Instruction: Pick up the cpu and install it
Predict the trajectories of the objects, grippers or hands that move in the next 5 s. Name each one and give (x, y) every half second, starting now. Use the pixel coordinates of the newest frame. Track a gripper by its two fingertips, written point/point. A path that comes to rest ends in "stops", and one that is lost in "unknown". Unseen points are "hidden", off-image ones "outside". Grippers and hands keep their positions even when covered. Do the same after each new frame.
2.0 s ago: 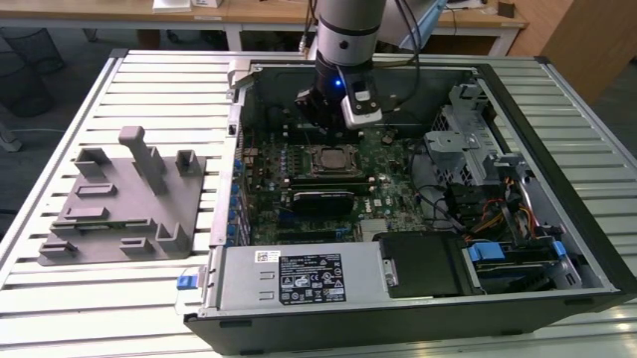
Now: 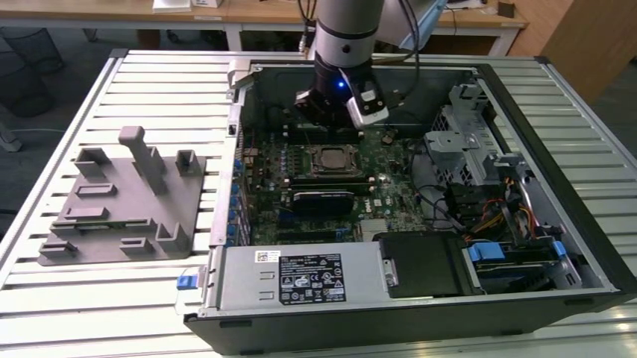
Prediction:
gripper: (329, 143)/(329, 143) (323, 143)/(323, 143) (319, 143)/(319, 143) (316, 143)/(315, 143) (305, 144)/(304, 144) (300, 144)/(300, 144) (298, 142)/(298, 142) (296, 139)/(296, 139) (296, 136)/(295, 136) (296, 136)/(296, 136) (302, 135)/(302, 135)

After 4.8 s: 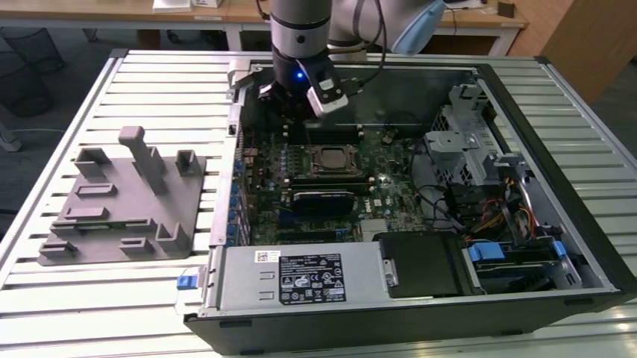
metal CPU socket lever: (307, 133) (312, 133) (319, 135) (328, 138) stops
gripper: (299, 136)/(299, 136) (306, 135)/(306, 135) (310, 135)/(310, 135) (310, 134)/(310, 134) (310, 133)/(310, 133) (310, 133)/(310, 133) (310, 133)/(310, 133) (315, 134)/(314, 134) (317, 136)/(317, 136) (322, 137)/(321, 137) (324, 138)/(324, 138)

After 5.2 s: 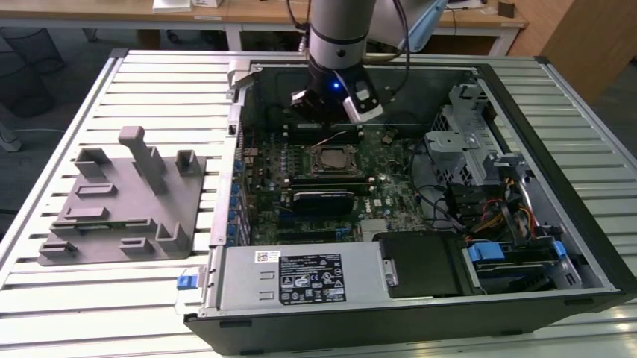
gripper: (324, 138)/(324, 138) (325, 138)/(325, 138) (326, 138)/(326, 138) (328, 138)/(327, 138) (329, 138)/(329, 138) (330, 139)/(330, 139) (332, 139)/(332, 139) (334, 140)/(334, 140) stops

